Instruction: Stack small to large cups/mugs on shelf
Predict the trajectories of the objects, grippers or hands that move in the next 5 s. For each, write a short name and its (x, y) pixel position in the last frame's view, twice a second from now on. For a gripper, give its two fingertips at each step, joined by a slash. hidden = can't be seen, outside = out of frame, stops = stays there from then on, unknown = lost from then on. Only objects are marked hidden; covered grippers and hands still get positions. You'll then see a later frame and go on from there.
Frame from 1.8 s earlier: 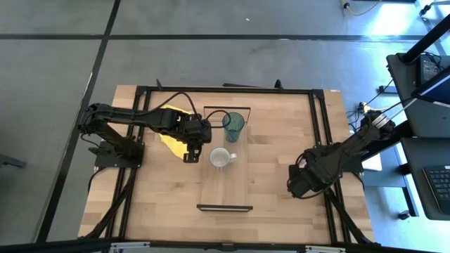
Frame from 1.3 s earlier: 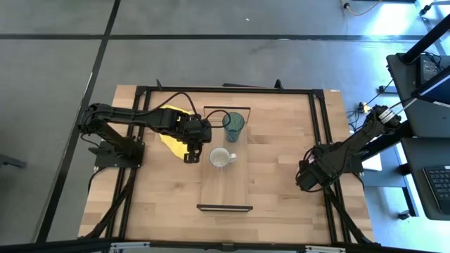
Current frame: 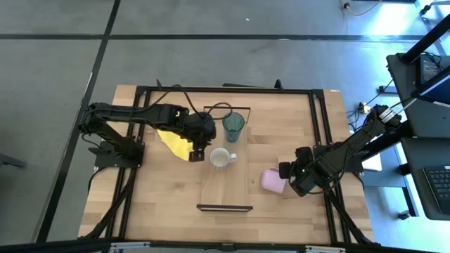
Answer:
robot's left gripper: (211, 142)/(211, 144) (239, 146)/(239, 148) (251, 170)/(250, 172) (263, 171)/(262, 172) (261, 171)/(261, 173) stops
robot's right gripper: (291, 167)/(291, 167) (286, 165)/(288, 165) (280, 152)/(282, 152) (281, 150)/(282, 150) (286, 171)/(287, 170) (300, 190)/(300, 190) (298, 196)/(299, 196) (287, 186)/(287, 186) (280, 185)/(281, 185) (273, 180)/(273, 180) (269, 173)/(269, 173)

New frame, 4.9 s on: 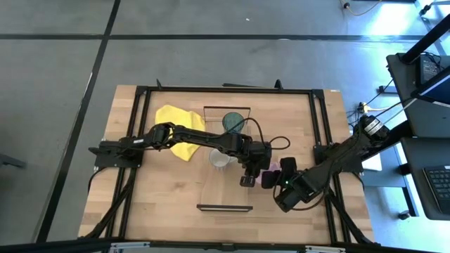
robot's left gripper: (260, 173)/(259, 175) (259, 173)/(259, 175) (262, 171)/(261, 173) (251, 162)/(251, 164) (247, 143)/(247, 145) (216, 110)/(217, 112) (177, 97)/(177, 100) (167, 110)/(168, 111) (164, 108)/(165, 110) stops
robot's right gripper: (271, 174)/(271, 174) (262, 172)/(262, 172) (266, 169)/(268, 169) (280, 177)/(286, 174) (283, 179)/(289, 176) (278, 182)/(284, 180) (279, 180)/(281, 179) (277, 182)/(280, 182) (275, 184)/(277, 183) (274, 176)/(275, 175) (265, 166)/(266, 166)

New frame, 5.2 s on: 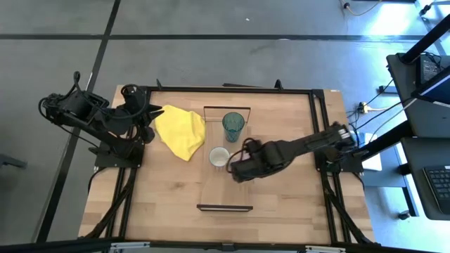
robot's right gripper: (252, 168)/(253, 168) (238, 184)/(238, 184) (233, 189)/(234, 189) (234, 191)/(236, 190) (229, 192)/(233, 191) (231, 191)/(233, 191) (227, 192)/(230, 192) (227, 186)/(231, 185) (233, 173)/(233, 173) (230, 173)/(230, 173) (226, 171)/(226, 171)

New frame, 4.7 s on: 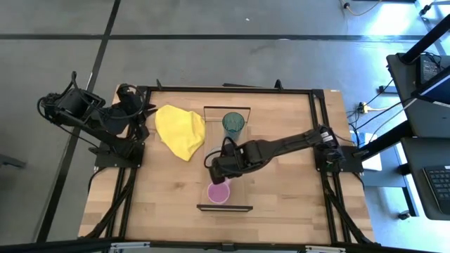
robot's left gripper: (157, 107)/(158, 109) (156, 107)/(157, 109) (156, 106)/(157, 108) (156, 106)/(157, 108) (184, 133)/(184, 135) (195, 136)/(196, 138) (206, 146)/(206, 148) (209, 151)/(209, 153) (209, 157)/(209, 159) (209, 145)/(210, 146) (209, 130)/(209, 131)
robot's right gripper: (228, 172)/(228, 172) (226, 173)/(226, 173) (229, 177)/(229, 177) (228, 171)/(229, 171) (223, 145)/(223, 145) (239, 138)/(239, 138) (239, 142)/(239, 142) (239, 143)/(239, 143) (239, 145)/(239, 145) (245, 139)/(245, 139) (272, 134)/(272, 134)

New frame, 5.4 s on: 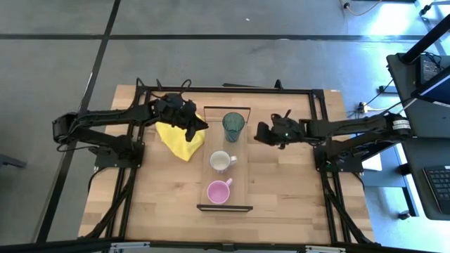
teal tumbler: (233, 126) (233, 126) (228, 126) (224, 126) stops
robot's left gripper: (208, 125)/(208, 127) (210, 128)/(210, 129) (210, 128)/(210, 129) (209, 128)/(210, 129) (200, 123)/(200, 124) (162, 118)/(161, 119) (143, 114)/(143, 115) (162, 131)/(160, 132) (178, 142)/(178, 143) (174, 156)/(173, 157) (175, 154)/(174, 155)
robot's right gripper: (254, 139)/(254, 139) (249, 131)/(249, 131) (237, 132)/(237, 132) (232, 132)/(232, 132) (239, 121)/(239, 121) (281, 120)/(281, 120) (286, 135)/(286, 135) (297, 144)/(297, 143) (291, 155)/(291, 155) (277, 164)/(276, 163) (276, 165)/(276, 164)

